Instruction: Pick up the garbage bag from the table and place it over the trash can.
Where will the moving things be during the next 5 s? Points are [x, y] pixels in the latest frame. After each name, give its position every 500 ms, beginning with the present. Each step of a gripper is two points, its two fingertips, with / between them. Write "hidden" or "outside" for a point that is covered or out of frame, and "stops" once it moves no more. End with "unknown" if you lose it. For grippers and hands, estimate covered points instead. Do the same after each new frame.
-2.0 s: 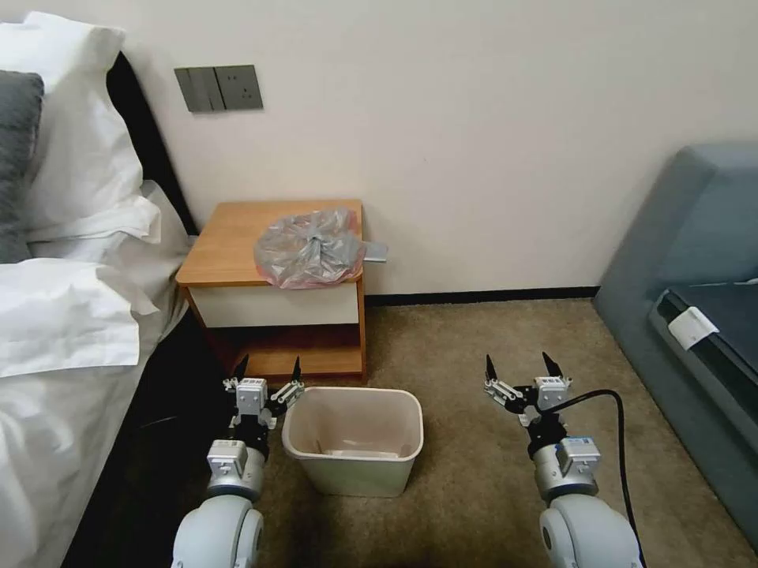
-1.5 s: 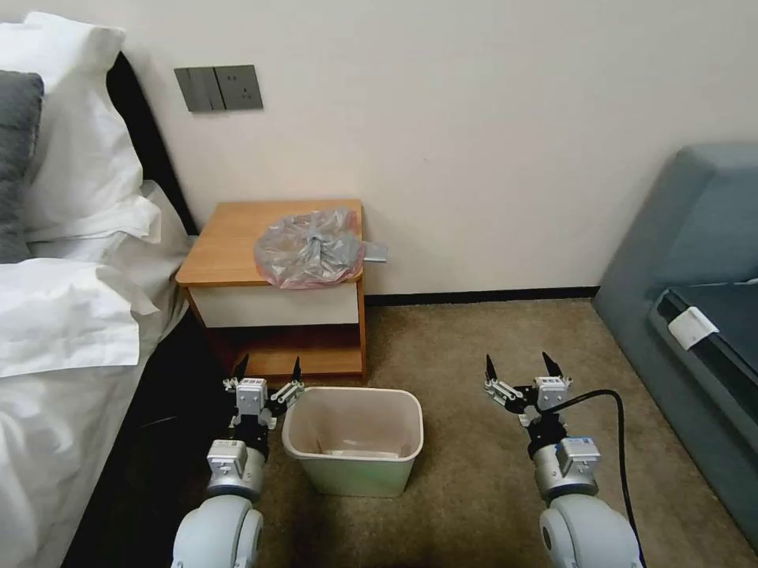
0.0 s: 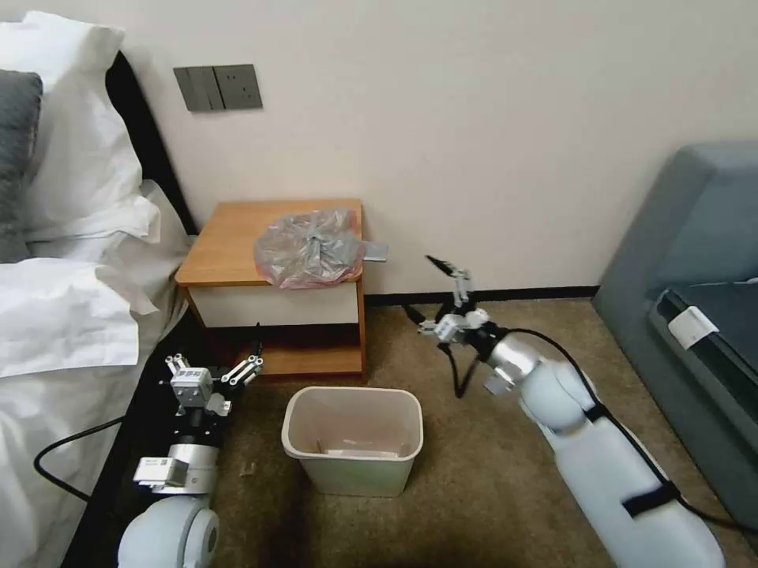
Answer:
translucent gray garbage bag: [311, 248] [311, 248] [311, 248] [311, 249] [307, 261] [301, 317] [295, 372] [292, 411] [293, 425] [297, 438] [297, 438]
robot's left gripper: [196, 323]/[258, 324] [188, 321]/[248, 318] [191, 322]/[250, 319] [185, 322]/[245, 318] [183, 320]/[243, 315] [156, 301]/[220, 293] [145, 290]/[213, 280] [152, 294]/[218, 284] [158, 296]/[223, 286] [157, 302]/[222, 291] [211, 369]/[264, 365]
robot's right gripper: [431, 258]/[403, 302] [389, 238]/[380, 279] [380, 235]/[374, 265] [372, 247]/[371, 254] [367, 249]/[367, 249] [356, 284]/[356, 284] [344, 365]/[344, 365] [356, 404]/[356, 404] [365, 407]/[360, 418] [426, 389]/[415, 434] [451, 350]/[422, 408]

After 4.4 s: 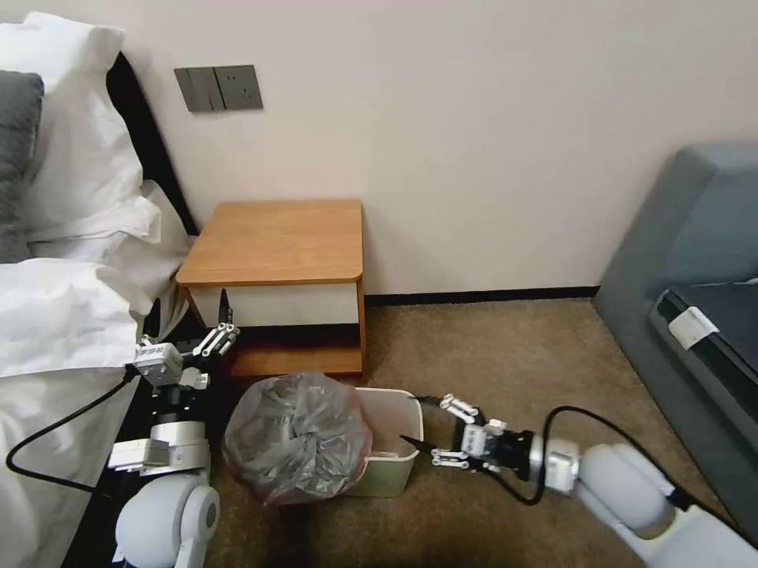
translucent gray garbage bag: [297, 438] [297, 438] [301, 438] [308, 438] [316, 438] [319, 438] [321, 435] [319, 424] [312, 406] [305, 388] [302, 380]
beige plastic trash can: [353, 440] [353, 440] [353, 440] [353, 440] [353, 440] [353, 440] [353, 440] [350, 426] [345, 403] [341, 380] [340, 374]
robot's left gripper: [158, 301]/[223, 291] [191, 346]/[249, 340] [230, 396]/[278, 392] [253, 410]/[300, 408] [242, 392]/[297, 390] [261, 420]/[308, 414] [266, 423]/[311, 416] [285, 425]/[310, 423] [298, 427]/[304, 426] [269, 370]/[275, 369] [266, 352]/[273, 352]
robot's right gripper: [417, 397]/[408, 437] [450, 351]/[422, 410] [453, 353]/[423, 407] [452, 353]/[421, 406] [448, 352]/[417, 405] [450, 360]/[418, 414] [449, 360]/[417, 415] [454, 361]/[421, 416] [455, 360]/[422, 416] [435, 332]/[387, 378] [364, 311]/[324, 362]

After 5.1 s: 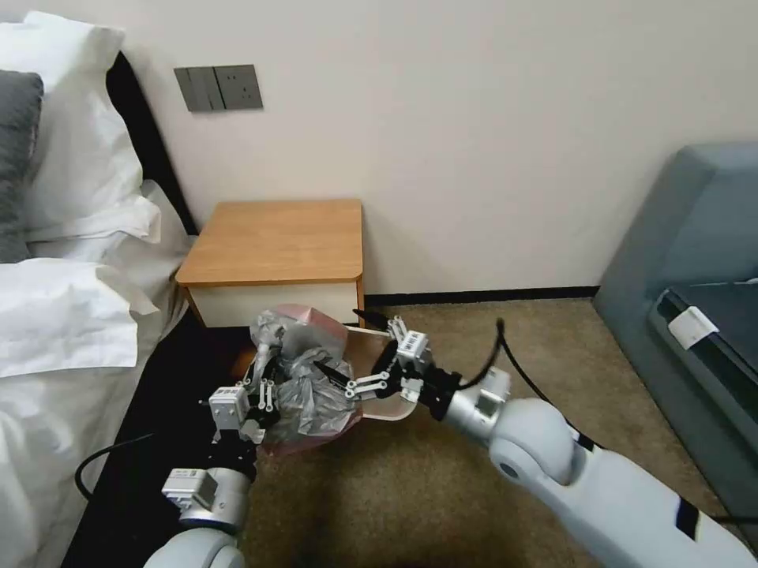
translucent gray garbage bag: [302, 379] [302, 376] [302, 374] [302, 369] [306, 363] [315, 358] [315, 354] [309, 348] [308, 339] stops
beige plastic trash can: [340, 374] [340, 370] [339, 368] [338, 367] [337, 367] [336, 366] [333, 363] [327, 354] [326, 342] stops
robot's left gripper: [266, 352]/[272, 351] [265, 350]/[271, 349] [263, 348]/[270, 347] [262, 347]/[269, 347] [261, 346]/[268, 346] [258, 343]/[265, 343] [254, 341]/[261, 340] [247, 339]/[254, 338] [244, 328]/[250, 326] stops
robot's right gripper: [356, 312]/[318, 363] [343, 303]/[311, 350] [329, 318]/[316, 337] [323, 322]/[323, 322] [342, 293]/[342, 293] [372, 285]/[372, 285] [392, 283]/[389, 287] [412, 309]/[380, 330] [392, 358]/[353, 371] [383, 356]/[344, 370] [367, 355]/[353, 360]

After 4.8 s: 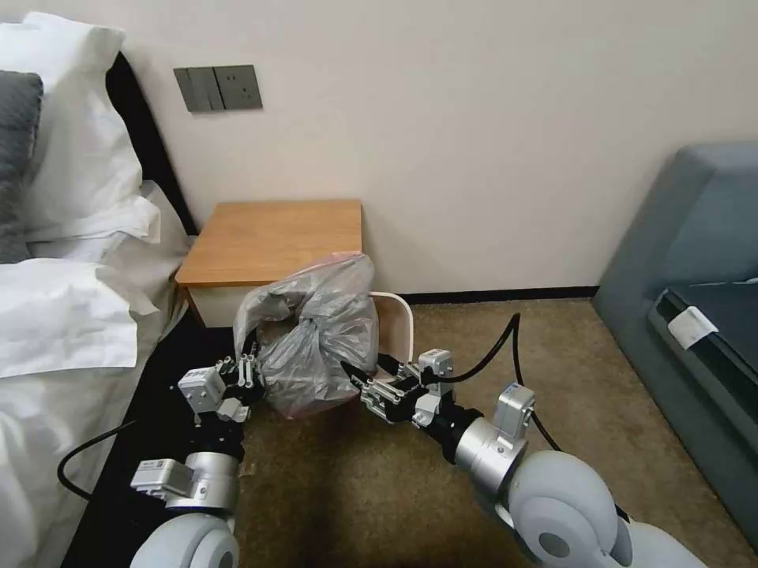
beige plastic trash can: [328, 338] [328, 338] [324, 333] [320, 327] [319, 324] [317, 322] [319, 329] stops
robot's left gripper: [245, 326]/[252, 325] [244, 326]/[251, 324] [241, 323]/[248, 322] [233, 319]/[240, 317] [233, 319]/[239, 317] [232, 321]/[238, 319] [236, 327]/[242, 325] [244, 327]/[250, 325] stops
robot's right gripper: [371, 355]/[347, 365] [361, 357]/[361, 357] [370, 366]/[370, 366] [381, 372]/[381, 372] [394, 374]/[393, 374] [403, 369]/[393, 375] [411, 339]/[368, 377] [418, 303]/[372, 337] [402, 309]/[358, 338] [392, 306]/[353, 333] [375, 315]/[360, 325]

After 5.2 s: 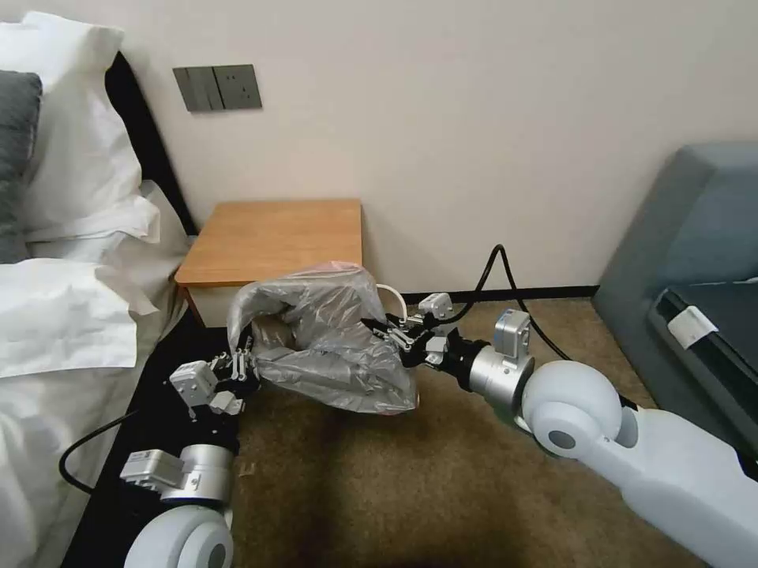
translucent gray garbage bag: [320, 338] [323, 340] [332, 329] [335, 329] [338, 327] [341, 328] [326, 333] [319, 350] stops
beige plastic trash can: [323, 331] [323, 331] [326, 331] [330, 330] [339, 327] [343, 327] [328, 332] [322, 350] [322, 355] stops
robot's left gripper: [241, 322]/[247, 320] [240, 325]/[246, 323] [240, 327]/[246, 325] [245, 322]/[251, 320] [258, 322]/[263, 319] [259, 320]/[264, 317] [244, 326]/[249, 323] [242, 338]/[247, 335] [252, 336]/[259, 335] stops
robot's right gripper: [372, 316]/[367, 319] [383, 306]/[383, 306] [407, 280]/[407, 280] [411, 283]/[411, 283] [420, 271]/[402, 285] [437, 266]/[406, 290] [445, 262]/[407, 292] [466, 248]/[419, 284] [368, 279]/[355, 305] [326, 334]/[326, 334] [320, 347]/[320, 347]

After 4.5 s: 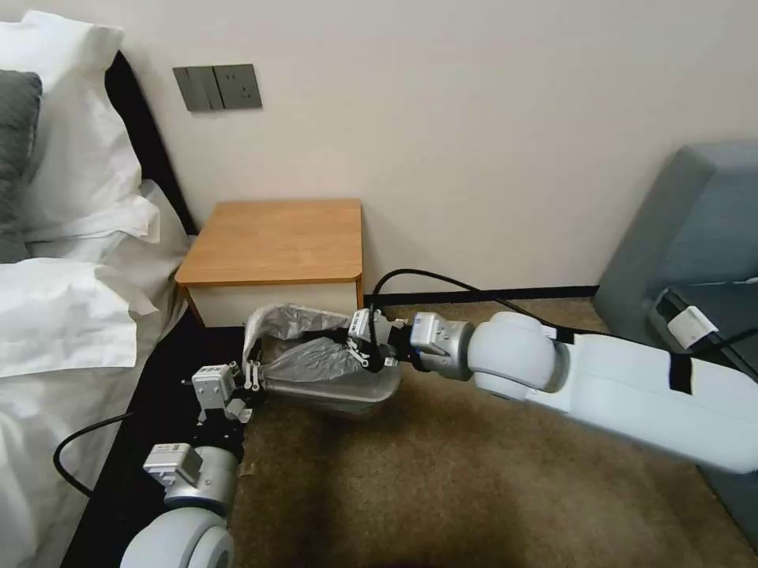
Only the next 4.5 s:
translucent gray garbage bag: [321, 356] [321, 354] [321, 353] [318, 355] [327, 381] [351, 418] [358, 426] stops
beige plastic trash can: [323, 357] [323, 356] [322, 355] [320, 358] [329, 387] [351, 428] [357, 438] stops
robot's left gripper: [251, 335]/[258, 335] [254, 334]/[260, 334] [254, 335]/[260, 334] [246, 339]/[253, 338] [261, 375]/[267, 373] [287, 409]/[292, 407] [293, 416]/[298, 414] [281, 423]/[308, 410] [258, 414]/[304, 397] [224, 376]/[275, 372]
robot's right gripper: [326, 334]/[326, 334] [320, 347]/[320, 347] [313, 355]/[313, 355] [297, 360]/[297, 360] [344, 347]/[342, 349] [448, 289]/[420, 305] [465, 293]/[418, 316] [455, 306]/[408, 328] [449, 318]/[402, 338] [470, 354]/[418, 365]

